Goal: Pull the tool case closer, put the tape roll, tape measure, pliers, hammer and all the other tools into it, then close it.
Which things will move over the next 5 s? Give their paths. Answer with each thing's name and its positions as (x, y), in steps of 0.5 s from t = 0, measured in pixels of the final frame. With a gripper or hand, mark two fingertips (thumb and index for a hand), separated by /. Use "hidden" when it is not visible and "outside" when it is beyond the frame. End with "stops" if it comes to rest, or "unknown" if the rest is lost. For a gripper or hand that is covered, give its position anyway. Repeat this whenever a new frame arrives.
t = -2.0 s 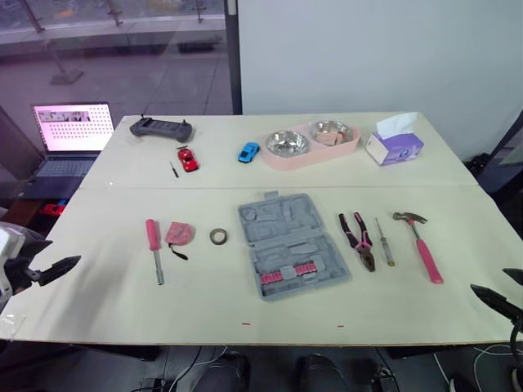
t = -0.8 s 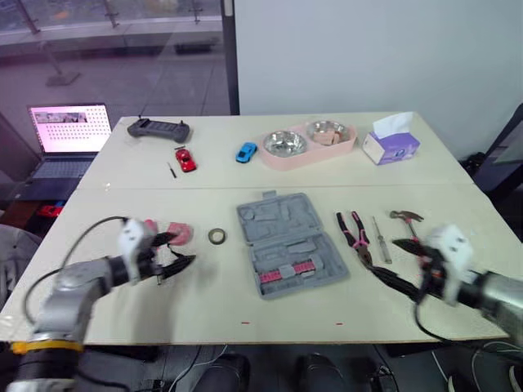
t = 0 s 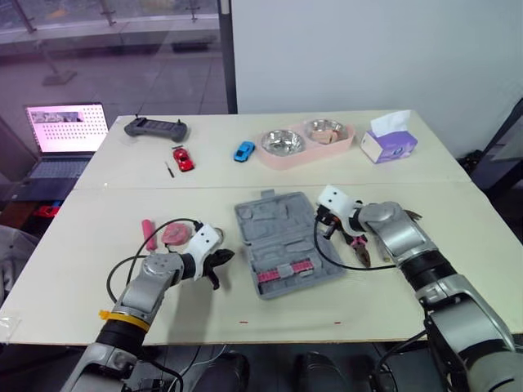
grey tool case: (291, 245) (292, 243) (290, 243) (287, 248) (283, 265) (280, 283) (281, 296) (284, 303) stops
left gripper: (232, 252)/(235, 254) (242, 251)/(244, 253) (244, 250)/(246, 252) (247, 247)/(248, 250) (242, 259)/(243, 261) (238, 274)/(239, 277) (238, 285)/(239, 287) (240, 293)/(242, 296) (191, 282)/(193, 285) (142, 271)/(145, 274) (132, 257)/(137, 265)
right gripper: (317, 217)/(319, 221) (314, 216)/(315, 220) (321, 219)/(322, 223) (319, 228)/(320, 231) (317, 249)/(318, 252) (318, 271)/(319, 274) (320, 282)/(320, 285) (324, 291)/(324, 294) (371, 286)/(371, 290) (418, 282)/(418, 285) (418, 268)/(414, 278)

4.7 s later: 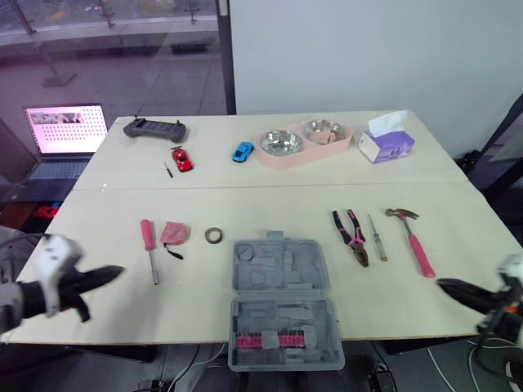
black tape roll: (214, 236) (214, 236) (214, 236) (214, 236) (214, 236) (214, 236) (212, 237) (226, 238) (241, 242) (241, 250) (241, 251)
left gripper: (122, 267)/(125, 269) (139, 251)/(145, 262) (156, 234)/(165, 255) (185, 221)/(191, 250) (210, 230)/(207, 261) (215, 234)/(216, 262) (217, 234)/(218, 246) (230, 237)/(231, 246) (243, 242)/(244, 251) (242, 249)/(241, 260) (242, 248)/(240, 258)
right gripper: (437, 280)/(436, 283) (406, 260)/(399, 275) (375, 239)/(362, 266) (335, 222)/(321, 258) (311, 222)/(301, 258) (310, 220)/(299, 254) (310, 219)/(298, 252) (311, 218)/(298, 251) stops

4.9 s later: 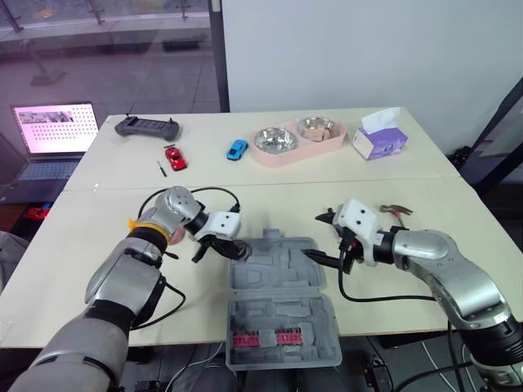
left gripper: (242, 249)/(240, 259) (243, 243)/(241, 253) (245, 237)/(242, 248) (244, 240)/(244, 248) (246, 245)/(244, 252) (247, 246)/(244, 253) (243, 244)/(240, 252) (236, 245)/(234, 252) (239, 248)/(237, 254) (244, 237)/(244, 244) (248, 250)/(247, 257)
human hand: outside outside outside outside outside (18, 175)/(26, 183) (25, 187)/(33, 196) (24, 189)/(33, 199) (29, 198)/(38, 206) (29, 203)/(40, 210) outside

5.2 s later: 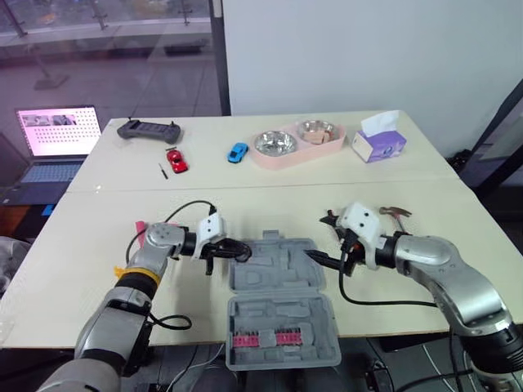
pink tape measure: hidden hidden (176, 234) (176, 234) (177, 233) (179, 232) (180, 232) (180, 231) (179, 231) (178, 246) (176, 278)
left gripper: (248, 247)/(247, 254) (128, 251)/(142, 266) (56, 258)/(80, 278) (89, 263)/(115, 276) (150, 250)/(178, 253) (164, 246)/(190, 247) (167, 247)/(194, 247) (165, 245)/(182, 245) (165, 246)/(170, 246) (168, 265)/(173, 265) (169, 302)/(174, 304)
right gripper: (319, 220)/(304, 251) (432, 253)/(402, 275) (509, 276)/(470, 292) (461, 256)/(429, 280) (353, 222)/(334, 257) (333, 222)/(320, 260) (325, 223)/(316, 265) (323, 223)/(315, 265) (325, 222)/(316, 264) (327, 222)/(319, 263) (333, 223)/(323, 262)
human hand: outside outside (41, 201)/(52, 207) (24, 200)/(34, 206) (14, 194)/(22, 198) (29, 195)/(39, 200) (44, 195)/(56, 203) (38, 194)/(49, 201) (24, 193)/(33, 200) (26, 195)/(35, 201) (41, 195)/(53, 200)

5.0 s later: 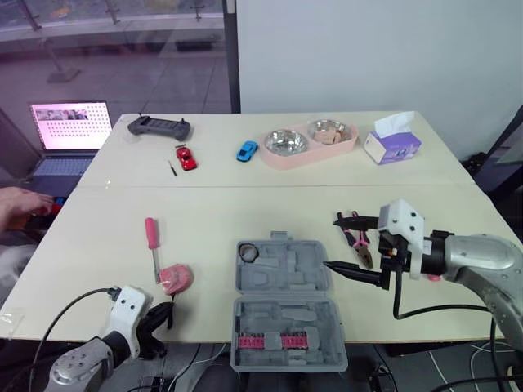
pink tape measure: (176, 278) (175, 285) (175, 292) (174, 298) (177, 296) (179, 293) (182, 291) (232, 271) (255, 267) (258, 261) (275, 257)
left gripper: (169, 302)/(174, 304) (163, 291)/(166, 305) (157, 280)/(158, 305) (151, 269)/(150, 306) (162, 271)/(161, 307) (174, 272)/(172, 307) (185, 274)/(183, 308) (234, 254)/(233, 290) (256, 249)/(255, 287) (259, 242)/(259, 281) (257, 243)/(259, 287)
right gripper: (333, 223)/(323, 262) (334, 221)/(323, 260) (335, 220)/(322, 257) (336, 218)/(322, 255) (337, 218)/(323, 255) (339, 218)/(324, 254) (340, 217)/(325, 254) (276, 247)/(274, 263) (249, 257)/(254, 262) (253, 256)/(257, 260) (270, 252)/(273, 256)
human hand: (41, 195)/(53, 200) (29, 196)/(39, 202) (16, 196)/(25, 204) (4, 197)/(11, 206) (9, 196)/(16, 205) (13, 196)/(22, 205) (18, 195)/(27, 204) outside outside (33, 204)/(44, 212) (11, 202)/(18, 212)

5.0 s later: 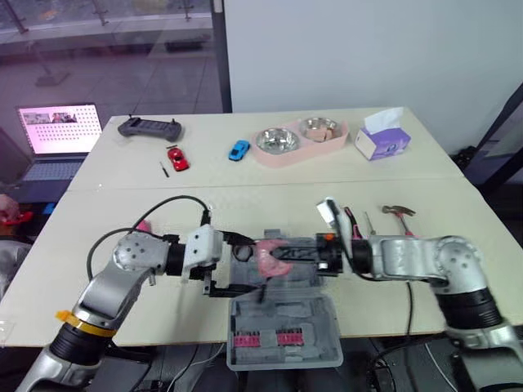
pink tape measure: (275, 257) (343, 293) (356, 304) (356, 305) (355, 304) (355, 304) (355, 304) (353, 305) (344, 264) (320, 253) (304, 252)
left gripper: (257, 243)/(259, 287) (227, 268)/(230, 316) (220, 285)/(219, 338) (219, 293)/(213, 348) (222, 293)/(218, 348) (222, 299)/(219, 355) (221, 305)/(219, 362) (221, 301)/(222, 359) (217, 274)/(220, 324) (221, 263)/(223, 309) (223, 257)/(227, 301)
right gripper: (270, 252)/(273, 256) (336, 286)/(340, 290) (348, 298)/(351, 302) (344, 281)/(353, 287) (360, 283)/(363, 321) (355, 283)/(366, 326) (348, 284)/(367, 323) (347, 289)/(364, 322) (343, 249)/(346, 282) (319, 240)/(321, 268) (304, 240)/(307, 265)
human hand: (11, 202)/(18, 212) outside (18, 205)/(27, 214) (34, 204)/(45, 213) outside outside (19, 207)/(28, 216) (35, 206)/(46, 214) outside outside outside

